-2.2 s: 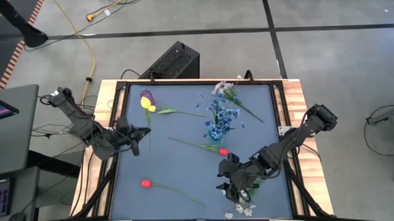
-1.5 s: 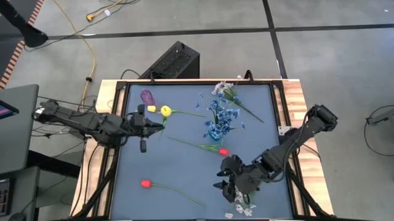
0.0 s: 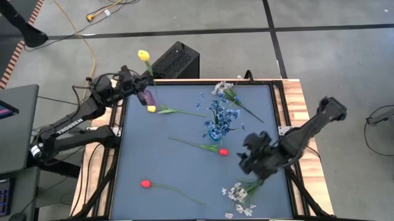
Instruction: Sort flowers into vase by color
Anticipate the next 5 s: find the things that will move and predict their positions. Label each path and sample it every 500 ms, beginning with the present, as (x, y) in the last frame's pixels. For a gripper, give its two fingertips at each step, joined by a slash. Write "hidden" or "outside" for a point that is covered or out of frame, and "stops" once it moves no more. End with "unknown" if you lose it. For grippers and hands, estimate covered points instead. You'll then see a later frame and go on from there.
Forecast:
yellow tulip: (148, 68) (135, 60) (129, 60) (130, 61) (132, 64) (132, 70) (135, 75) (142, 86) (144, 91) stops
robot's left gripper: (153, 76)/(153, 76) (140, 69)/(140, 69) (136, 68)/(136, 68) (137, 70)/(137, 70) (137, 72)/(137, 72) (140, 79)/(140, 79) (142, 85)/(142, 85) (143, 89)/(146, 91) (139, 96)/(143, 99) (144, 111)/(147, 112) (144, 123)/(148, 125)
robot's right gripper: (237, 153)/(244, 144) (239, 141)/(244, 135) (235, 137)/(240, 131) (233, 137)/(239, 131) (233, 137)/(239, 130) (233, 146)/(237, 138) (239, 172)/(239, 161) (255, 191)/(253, 180) (260, 193)/(257, 182) (264, 196)/(259, 185) (259, 192)/(256, 182)

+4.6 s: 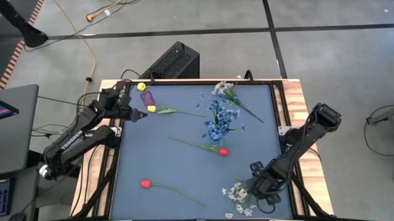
white flower bunch: (246, 192) (245, 192) (239, 189) (224, 147) (207, 106) (183, 67) (166, 48) (156, 48) (152, 51) stops
robot's left gripper: (144, 114)/(147, 115) (145, 125)/(148, 127) (145, 127)/(148, 131) (149, 121)/(150, 126) (149, 121)/(149, 127) (149, 112)/(150, 118) (149, 110)/(150, 116) (147, 107)/(149, 111) (126, 94)/(132, 98) (119, 69)/(127, 76) (132, 67)/(137, 73)
robot's right gripper: (262, 194)/(258, 184) (259, 193)/(255, 182) (253, 188)/(253, 188) (221, 175)/(221, 174) (200, 120)/(199, 119) (178, 79)/(178, 79) (163, 59)/(163, 59) (153, 59)/(154, 58) (151, 61)/(151, 61) (151, 58)/(151, 58) (150, 61)/(150, 61)

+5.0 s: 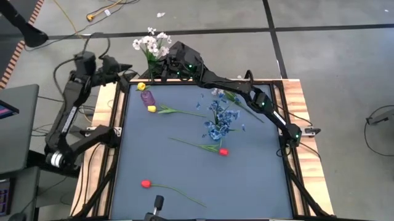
white flower bunch: (152, 51) (154, 49) (155, 49) (155, 49) (152, 47) (140, 44) (130, 54) (130, 62) (131, 64) (132, 68) (134, 70)
robot's left gripper: (132, 67)/(137, 73) (145, 62)/(149, 68) (153, 57)/(157, 64) (155, 61)/(156, 62) (154, 60)/(154, 60) (142, 53)/(142, 53) (139, 65)/(139, 65) (138, 73)/(138, 73) (139, 75)/(139, 75) (141, 78)/(141, 78) (142, 81)/(142, 81)
robot's right gripper: (150, 61)/(150, 61) (151, 58)/(152, 58) (153, 58)/(153, 57) (152, 59)/(152, 58) (152, 61)/(154, 57) (160, 66)/(164, 58) (172, 80)/(174, 72) (174, 91)/(176, 82) (173, 93)/(174, 85) (174, 94)/(175, 85) (183, 126)/(179, 117)

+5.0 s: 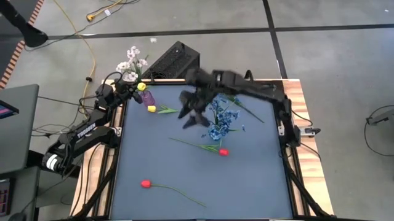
yellow tulip: (143, 90) (144, 92) (147, 94) (150, 95) (147, 88) stops
white flower bunch: (134, 70) (137, 76) (138, 79) stops
pale lilac-white flower bunch: (231, 96) (231, 96) (231, 96) (231, 96) (231, 96) (231, 96) (231, 96) (231, 96) (232, 95) (232, 89) (232, 82)
robot's left gripper: (142, 81)/(142, 81) (145, 88)/(145, 88) (144, 90)/(145, 91) (143, 89)/(147, 92) (142, 87)/(146, 89) (137, 93)/(142, 95) (139, 105)/(143, 107) (144, 120)/(148, 123) (152, 126)/(156, 129) (157, 130)/(159, 133) (163, 129)/(164, 134)
robot's right gripper: (183, 126)/(179, 117) (191, 116)/(190, 105) (198, 111)/(198, 100) (211, 104)/(212, 94) (222, 98)/(223, 91) (234, 94)/(235, 89) (241, 92)/(243, 89) (238, 94)/(244, 89) (235, 106)/(241, 101) (235, 109)/(239, 106) (238, 99)/(239, 98)

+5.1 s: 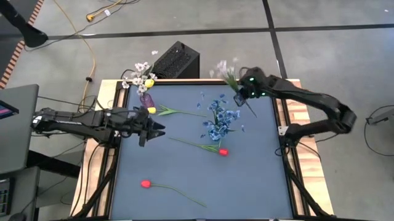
pale lilac-white flower bunch: (232, 81) (202, 63) (175, 66) (150, 83) (154, 78) (151, 83) (150, 86) (151, 86) (151, 86) (142, 84) (106, 74)
robot's left gripper: (165, 128)/(165, 133) (164, 104)/(165, 109) (163, 94)/(164, 100) (163, 97)/(163, 103) (158, 100)/(159, 105) (163, 99)/(163, 105) (157, 92)/(157, 98) (163, 93)/(163, 99) (163, 94)/(163, 95) (157, 98)/(157, 98) (120, 83)/(120, 83)
robot's right gripper: (236, 93)/(237, 93) (215, 68)/(215, 67) (170, 89)/(170, 88) (160, 97)/(160, 96) (162, 95)/(162, 94) (161, 99)/(161, 98) (161, 101)/(162, 100) (163, 103)/(163, 102) (162, 105)/(163, 102) (170, 99)/(171, 89) (184, 87)/(186, 77)

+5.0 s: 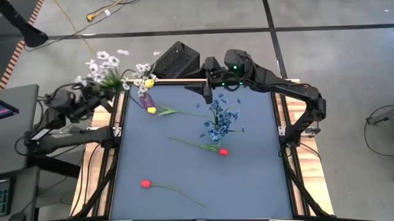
yellow tulip: (147, 88) (147, 88) (147, 88) (147, 88) (147, 88) (147, 88) (147, 88) (147, 88) (145, 88) (145, 88) (139, 95)
white flower bunch: (141, 80) (141, 80) (141, 80) (141, 80) (141, 80) (141, 80) (141, 80) (141, 80) (139, 81) (139, 82) (134, 84)
pale lilac-white flower bunch: (107, 74) (98, 73) (101, 71) (113, 66) (117, 62) (115, 60) (111, 61) (112, 62) (116, 65) (120, 67) (124, 72)
robot's left gripper: (122, 83)/(122, 83) (106, 79)/(106, 79) (111, 79)/(111, 79) (115, 72)/(115, 72) (125, 68)/(125, 68) (125, 69)/(125, 69) (121, 68)/(121, 68) (121, 69)/(121, 69) (124, 73)/(124, 73) (131, 75)/(131, 75) (133, 80)/(133, 80)

